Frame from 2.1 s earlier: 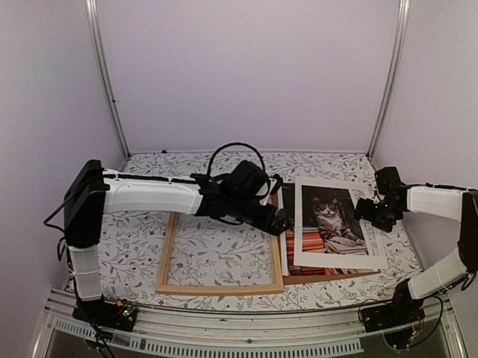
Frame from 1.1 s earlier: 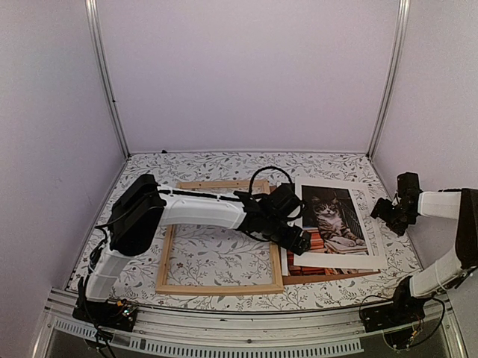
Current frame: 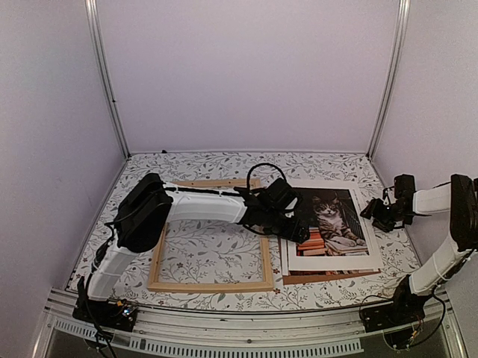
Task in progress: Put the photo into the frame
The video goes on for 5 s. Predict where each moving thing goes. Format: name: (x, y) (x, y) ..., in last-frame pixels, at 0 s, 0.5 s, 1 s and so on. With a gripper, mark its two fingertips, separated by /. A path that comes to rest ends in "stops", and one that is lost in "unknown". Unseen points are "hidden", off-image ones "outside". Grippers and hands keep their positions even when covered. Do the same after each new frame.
robot's left gripper: (284, 230)/(307, 236) (284, 230)/(307, 235) (284, 230)/(307, 234) (285, 230)/(304, 233) (284, 229)/(299, 233) (285, 229)/(294, 232) (285, 229)/(293, 232) (285, 229)/(292, 231) stops
robot's right gripper: (362, 214)/(373, 223) (361, 214)/(371, 223) (360, 217)/(369, 225) (361, 215)/(369, 222) (360, 214)/(367, 220) (360, 213)/(368, 221) (364, 204)/(378, 215) (366, 205)/(379, 215) (365, 206)/(376, 216) (366, 206)/(379, 218) (366, 210)/(377, 223)

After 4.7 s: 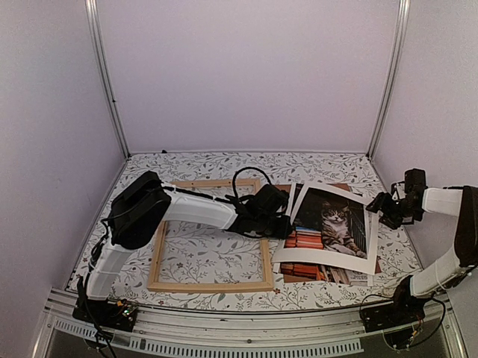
white mat board: (332, 223) (332, 222) (332, 221) (332, 220) (333, 220) (334, 223) (336, 212) (326, 181) (271, 160) (235, 169) (227, 183)
robot's left gripper: (283, 229)/(290, 230) (283, 229)/(289, 229) (283, 229)/(289, 229) (283, 229)/(288, 229) (283, 229)/(288, 229) (282, 228)/(291, 228) (269, 222)/(287, 224) (193, 182)/(217, 180) (130, 183)/(155, 173) (121, 189)/(144, 178) (123, 190)/(146, 179)
robot's right gripper: (368, 207)/(380, 219) (367, 210)/(378, 222) (365, 211)/(374, 222) (366, 208)/(371, 216) (369, 207)/(372, 211) (372, 202)/(373, 202) (374, 184)/(375, 184) (351, 143)/(351, 143) (276, 118)/(276, 119) (239, 138)/(239, 138) (226, 103)/(226, 103)

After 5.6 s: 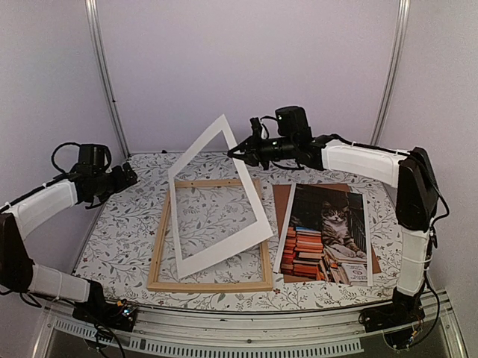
white mat board: (217, 198) (223, 224) (226, 225) (224, 227) (222, 228) (217, 229) (213, 230) stops
robot's left gripper: (113, 188)/(135, 176) (114, 190)/(136, 178) (116, 193)/(139, 181) (130, 204)/(153, 193) (142, 213)/(163, 203) (148, 218)/(170, 208) stops
robot's right gripper: (230, 154)/(230, 154) (251, 193)/(251, 193) (258, 196)/(258, 196) (260, 200)/(260, 200) (256, 202)/(256, 202) (250, 203)/(250, 204) (245, 205)/(246, 205) (243, 205)/(246, 207) (242, 207)/(249, 212) (243, 210)/(253, 216) (246, 208)/(257, 214)

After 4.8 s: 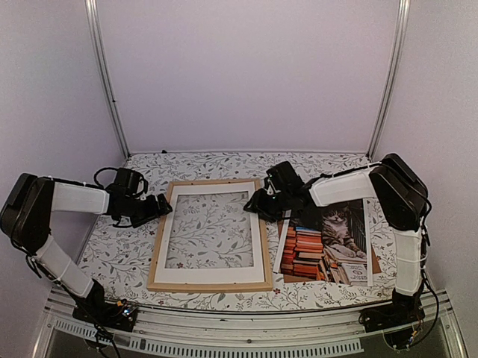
robot's left gripper: (150, 219)/(172, 209) (149, 219)/(171, 210) (147, 211)/(169, 202) (165, 196)/(188, 191) (222, 199)/(247, 202) (274, 218)/(299, 227) (279, 229)/(303, 238) stops
robot's right gripper: (245, 209)/(255, 215) (250, 205)/(261, 210) (272, 207)/(284, 212) (338, 204)/(354, 214) (363, 208)/(381, 222) (365, 215)/(381, 229) (362, 219)/(376, 232) (359, 217)/(371, 230) (358, 217)/(369, 229) (359, 217)/(367, 227) (359, 218)/(365, 225)

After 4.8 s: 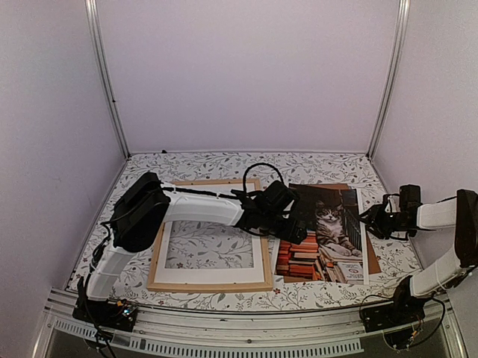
cat photo: (321, 232) (320, 232) (320, 231) (320, 229) (324, 223) (329, 199) (314, 192) (292, 196) (286, 199) (284, 202) (281, 203)
robot's left gripper: (280, 229)/(305, 237) (280, 229)/(305, 237) (280, 229)/(305, 237) (280, 229)/(305, 237) (277, 230)/(302, 237) (285, 195)/(312, 200) (290, 166)/(319, 167) (274, 163)/(301, 158) (257, 168)/(282, 161) (247, 169)/(272, 160) (241, 176)/(260, 170)
robot's right gripper: (359, 217)/(366, 226) (358, 219)/(363, 225) (358, 222)/(362, 226) (357, 222)/(360, 225) (362, 213)/(362, 213) (364, 164)/(364, 165) (332, 163)/(332, 163) (296, 171)/(297, 171) (279, 182)/(279, 182) (265, 187)/(266, 187) (254, 196)/(256, 196)

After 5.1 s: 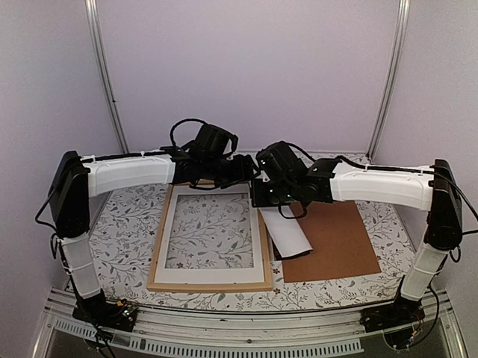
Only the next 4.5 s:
cat photo: (281, 203) (278, 204) (275, 204) (272, 203) (270, 203) (263, 196) (254, 188) (234, 185) (227, 187) (223, 197)
robot's left gripper: (240, 177)/(258, 172) (242, 176)/(251, 173) (243, 177)/(249, 175) (245, 177)/(247, 176) (245, 177)/(245, 177) (238, 168)/(238, 168) (239, 152)/(239, 152) (210, 147)/(210, 147) (206, 137)/(206, 137) (182, 163)/(182, 163)
robot's right gripper: (253, 197)/(255, 197) (250, 200)/(252, 200) (248, 200)/(251, 200) (244, 202)/(250, 202) (234, 203)/(254, 203) (254, 176)/(278, 176) (306, 154)/(328, 159) (315, 152)/(338, 157) (313, 164)/(335, 168) (310, 170)/(333, 174)

